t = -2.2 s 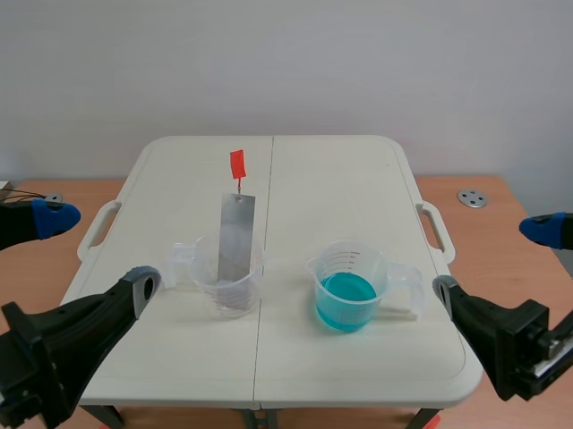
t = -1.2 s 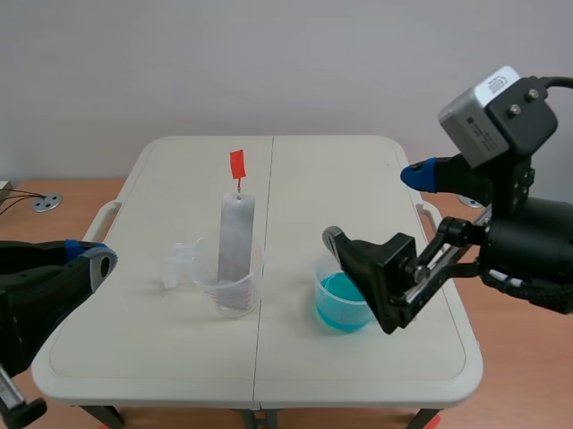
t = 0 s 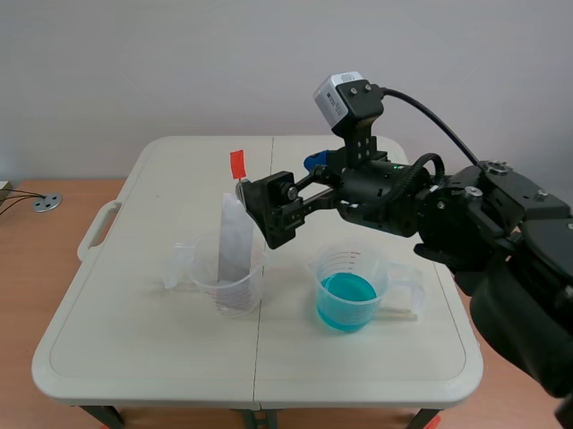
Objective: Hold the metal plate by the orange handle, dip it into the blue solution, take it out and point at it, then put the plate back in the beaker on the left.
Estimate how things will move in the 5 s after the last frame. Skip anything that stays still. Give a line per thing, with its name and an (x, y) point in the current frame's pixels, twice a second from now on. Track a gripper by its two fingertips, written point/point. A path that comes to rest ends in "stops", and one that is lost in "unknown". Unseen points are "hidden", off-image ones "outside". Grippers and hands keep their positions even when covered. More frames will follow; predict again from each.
metal plate with orange handle: (235, 243) (235, 243) (235, 243) (232, 243) (227, 242) (220, 236) (212, 229) (215, 199) (213, 169) (265, 159) (324, 157)
robot's right gripper: (246, 187)/(306, 165) (216, 170)/(275, 152) (186, 166)/(246, 154) (182, 173)/(241, 162) (213, 167)/(215, 167) (195, 168)/(196, 168) (183, 164)/(183, 164) (185, 127)/(185, 127) (170, 66)/(171, 65) (228, 36)/(228, 36) (325, 23)/(326, 23)

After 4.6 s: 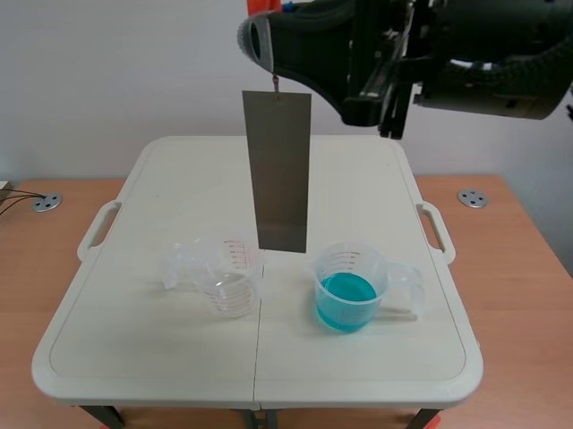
metal plate with orange handle: (278, 158) (335, 157) (379, 157) (372, 161) (372, 160) (371, 162) (370, 164) (371, 166) (368, 178) (359, 207) (350, 235)
robot's left gripper: outside outside (180, 263)/(180, 263) (261, 237)/(261, 237) (279, 222)/(279, 222) (295, 232)/(295, 232) (277, 218)/(277, 218) (49, 184)/(49, 184) outside outside outside
robot's right gripper: (249, 38)/(250, 38) (333, 25)/(333, 25) (367, 64)/(367, 64) (367, 64)/(367, 64) (367, 64)/(367, 64) (367, 65)/(367, 64) (366, 67)/(367, 67) (366, 71)/(366, 70) (370, 80)/(371, 80) (356, 99)/(356, 99) (346, 157)/(347, 157)

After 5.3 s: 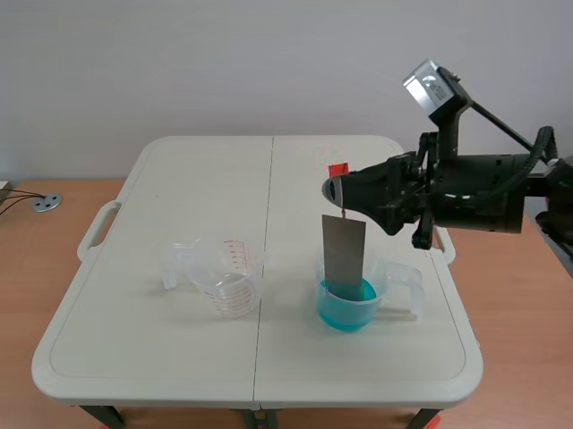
metal plate with orange handle: (344, 253) (336, 267) (336, 270) (336, 270) (336, 270) (336, 270) (339, 256) (342, 241) (345, 196) (348, 165) (346, 162)
robot's right gripper: (330, 187)/(330, 187) (319, 213)/(319, 213) (317, 213)/(318, 213) (317, 213)/(318, 213) (317, 213)/(318, 213) (317, 213)/(318, 213) (337, 202)/(337, 201) (329, 177)/(329, 177) (331, 121)/(332, 121) (340, 71)/(340, 71) (337, 64)/(338, 64)

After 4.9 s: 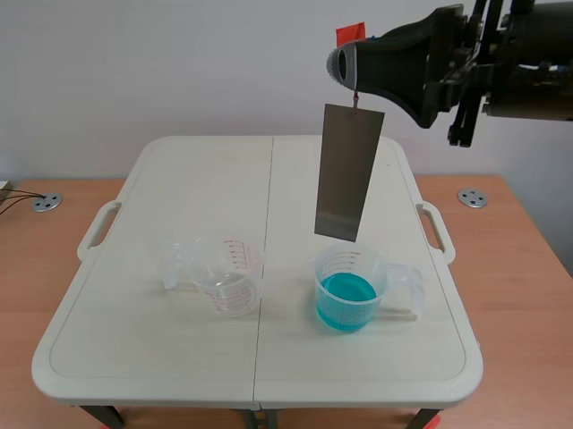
metal plate with orange handle: (346, 161) (345, 164) (346, 164) (346, 164) (346, 164) (346, 163) (327, 146) (280, 116) (225, 119) (194, 148) (201, 167)
robot's left gripper: outside (68, 232)/(68, 232) (227, 243)/(227, 243) (269, 235)/(269, 235) (277, 232)/(277, 232) (194, 189)/(194, 189) outside outside outside outside outside
robot's right gripper: (337, 65)/(338, 64) (336, 66)/(337, 66) (336, 66)/(337, 66) (336, 66)/(337, 66) (336, 66)/(336, 65) (336, 65)/(336, 65) (323, 42)/(324, 42) outside (193, 4)/(194, 4) (158, 47)/(159, 47) (157, 79)/(158, 79)

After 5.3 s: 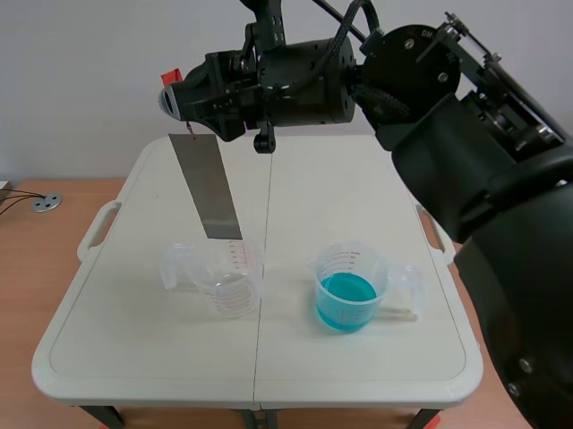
metal plate with orange handle: (206, 178) (201, 210) (203, 236) (210, 253) (210, 255) (210, 255) (218, 249) (225, 242) (229, 239) stops
robot's left gripper: outside outside outside outside outside outside outside outside outside outside outside/(18, 283)
robot's right gripper: (169, 100)/(169, 100) (174, 135)/(175, 135) (161, 176)/(161, 176) (174, 196)/(174, 195) (175, 197)/(176, 197) (175, 197)/(176, 196) (157, 198)/(215, 175) (166, 204)/(224, 178) (231, 147)/(293, 111) (313, 208)/(386, 154) (332, 278)/(411, 208)

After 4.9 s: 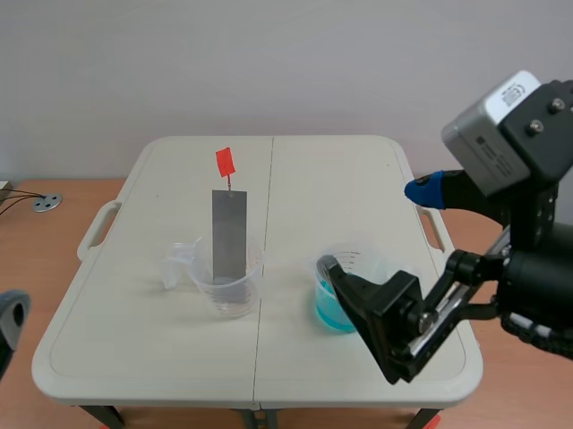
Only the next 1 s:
robot's left gripper: outside outside/(51, 240) outside/(59, 240)
robot's right gripper: (328, 264)/(407, 197) (341, 296)/(421, 221) (342, 295)/(422, 220)

